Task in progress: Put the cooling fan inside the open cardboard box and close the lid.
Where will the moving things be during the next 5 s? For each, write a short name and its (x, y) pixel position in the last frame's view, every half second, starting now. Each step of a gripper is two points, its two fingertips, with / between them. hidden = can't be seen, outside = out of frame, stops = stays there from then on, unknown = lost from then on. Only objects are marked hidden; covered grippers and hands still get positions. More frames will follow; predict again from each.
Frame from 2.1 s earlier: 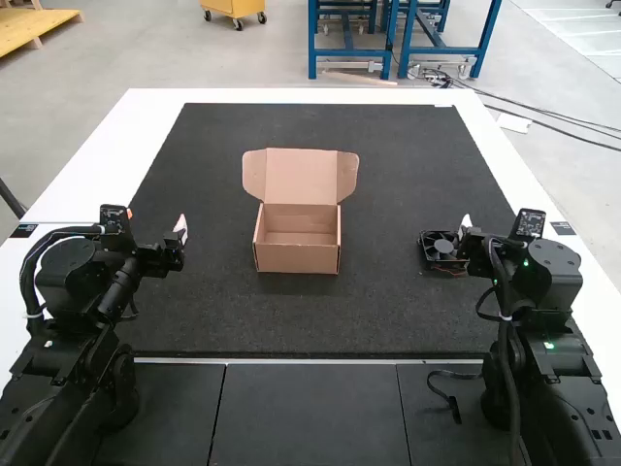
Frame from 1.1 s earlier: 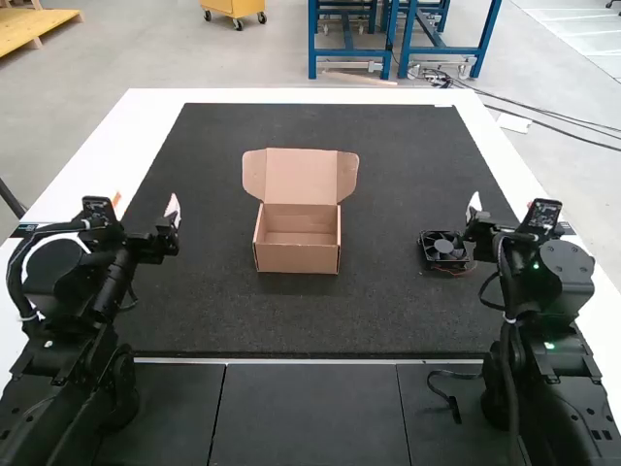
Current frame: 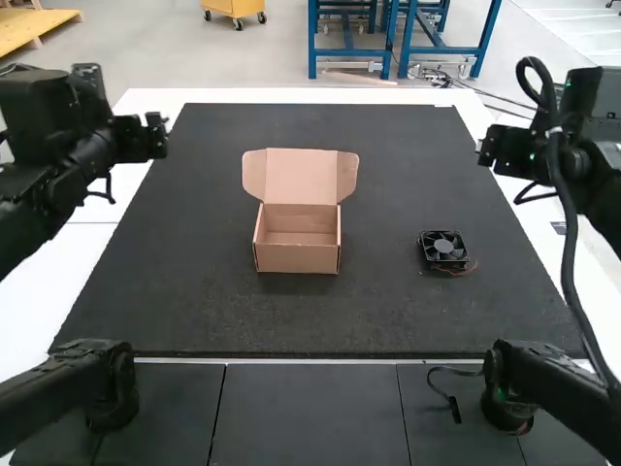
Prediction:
left gripper: (168, 121)/(115, 115) (236, 136)/(186, 128) (247, 148)/(199, 138) (244, 158)/(198, 147) (241, 164)/(196, 151) (239, 162)/(194, 149) (238, 160)/(193, 148) (238, 160)/(193, 148) (238, 160)/(193, 148) (237, 155)/(192, 142) (235, 150)/(190, 138)
right gripper: (478, 146)/(529, 155) (465, 166)/(510, 172) (465, 189)/(509, 192) (469, 212)/(512, 213) (468, 234)/(510, 233) (461, 241)/(502, 241) (459, 242)/(497, 243) (459, 245)/(492, 247) (459, 248)/(488, 252) (465, 248)/(475, 252) (467, 237)/(472, 241)

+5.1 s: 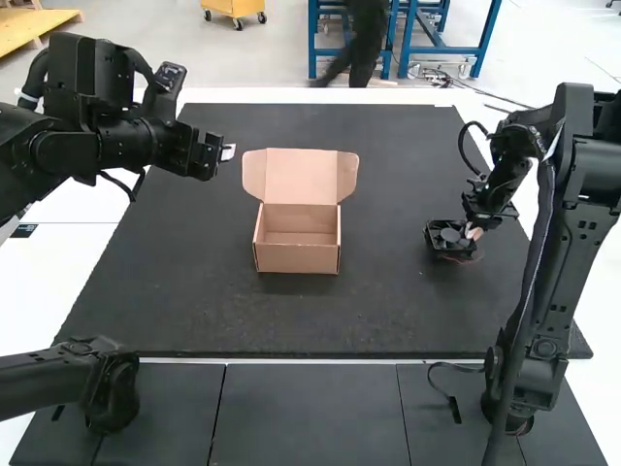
black cooling fan: (450, 239) (455, 206) (452, 179) (421, 189) (384, 203) (351, 202) (318, 197) (308, 199) (298, 202) (296, 207) (300, 213)
left gripper: (235, 149)/(189, 137) (234, 156)/(188, 142) (224, 173)/(178, 154) (219, 176)/(171, 156) (217, 183)/(167, 159) (216, 184)/(165, 160) (215, 184)/(165, 159) (216, 182)/(165, 157) stops
right gripper: (467, 235)/(472, 239) (474, 204)/(479, 208) (474, 179)/(479, 183) (442, 187)/(449, 191) (405, 199)/(412, 203) (371, 198)/(378, 201) (339, 193)/(345, 196) (328, 196)/(335, 199) (318, 198)/(324, 202) (315, 203)/(320, 207) (317, 209)/(323, 213)

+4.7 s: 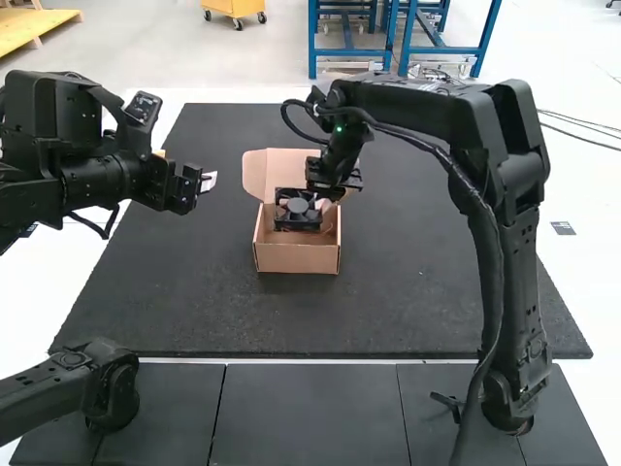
black cooling fan: (298, 210) (302, 215) (300, 222) (300, 229) (301, 237) (303, 246) stops
left gripper: (216, 178)/(165, 153) (216, 177)/(165, 152) (216, 176)/(165, 152) (217, 174)/(165, 150) (218, 172)/(166, 148) (218, 169)/(166, 146) (232, 162)/(190, 149) (215, 167)/(202, 160) (219, 169)/(208, 164) (222, 171)/(214, 167) (225, 173)/(220, 170)
right gripper: (315, 206)/(321, 210) (318, 212)/(324, 216) (316, 218)/(322, 222) (310, 209)/(323, 215) (302, 190)/(325, 200) (293, 171)/(328, 184) (324, 145)/(362, 148) (341, 153)/(349, 155) (340, 164)/(347, 166) (339, 174)/(344, 176) (338, 182)/(342, 184)

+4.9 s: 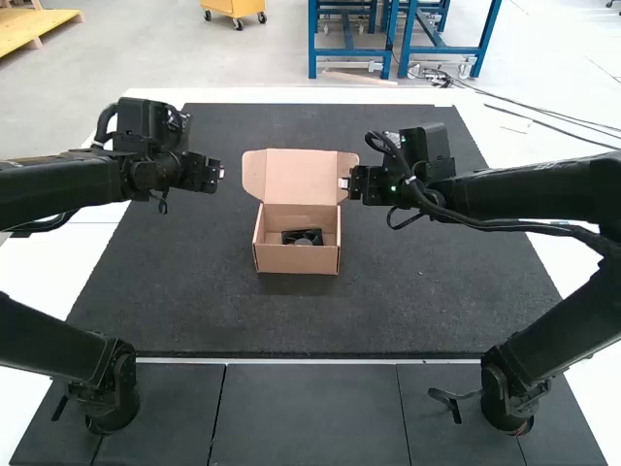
left gripper: (224, 173)/(219, 170) (229, 175)/(224, 172) (233, 176)/(228, 173) (237, 169)/(232, 167) (241, 162)/(236, 159) (246, 162)/(241, 159) (256, 170)/(251, 167) (256, 172)/(251, 169) (255, 173)/(250, 171) (255, 175)/(251, 172) (257, 178)/(252, 175)

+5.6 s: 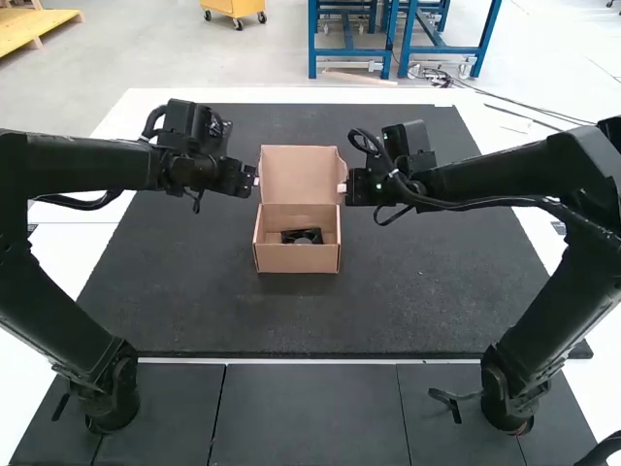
brown cardboard box with lid: (299, 210) (297, 212) (296, 214) (294, 216) (292, 219) (290, 222) stops
left gripper: (259, 182)/(254, 179) (257, 187)/(252, 184) (255, 193)/(250, 190) (252, 199)/(248, 195) (251, 205)/(247, 201) (250, 211)/(246, 207) (249, 214)/(245, 210) (247, 217)/(243, 213) (245, 220)/(242, 217) (236, 205)/(232, 201) (226, 189)/(222, 185)
right gripper: (338, 187)/(342, 189) (333, 196)/(337, 198) (329, 204)/(333, 207) (325, 213)/(329, 216) (323, 220)/(327, 223) (320, 228)/(324, 230) (321, 230)/(324, 233) (321, 233)/(325, 235) (321, 235)/(325, 238) (317, 233)/(321, 236) (312, 231)/(316, 234)

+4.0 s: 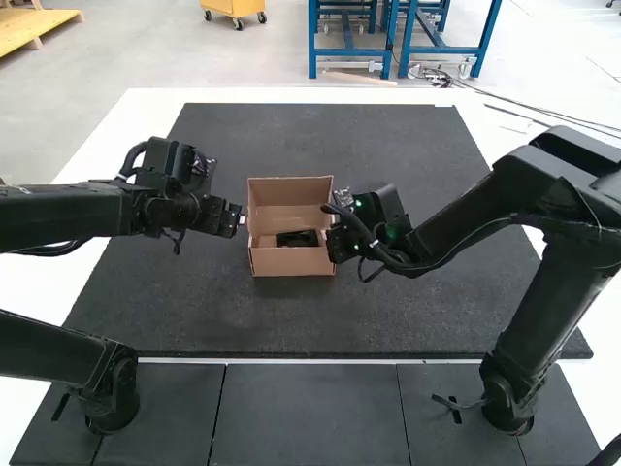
brown cardboard box with lid: (291, 226) (291, 225) (292, 225) (292, 224) (293, 224) (293, 224) (293, 226) (293, 232) (293, 241) stops
left gripper: (245, 220)/(242, 217) (236, 205)/(232, 201) (226, 189)/(222, 185) (228, 178)/(224, 174) (246, 172)/(243, 168) (265, 167)/(261, 163) (271, 171)/(268, 167) (276, 185)/(272, 181) (285, 202)/(281, 198) (287, 221)/(283, 217) (284, 227)/(280, 223)
right gripper: (321, 235)/(325, 238) (317, 233)/(321, 236) (312, 231)/(316, 234) (314, 220)/(318, 223) (326, 196)/(330, 199) (338, 172)/(342, 175) (341, 159)/(345, 162) (339, 159)/(343, 162) (338, 161)/(342, 164) (338, 166)/(342, 169) (341, 175)/(344, 178)

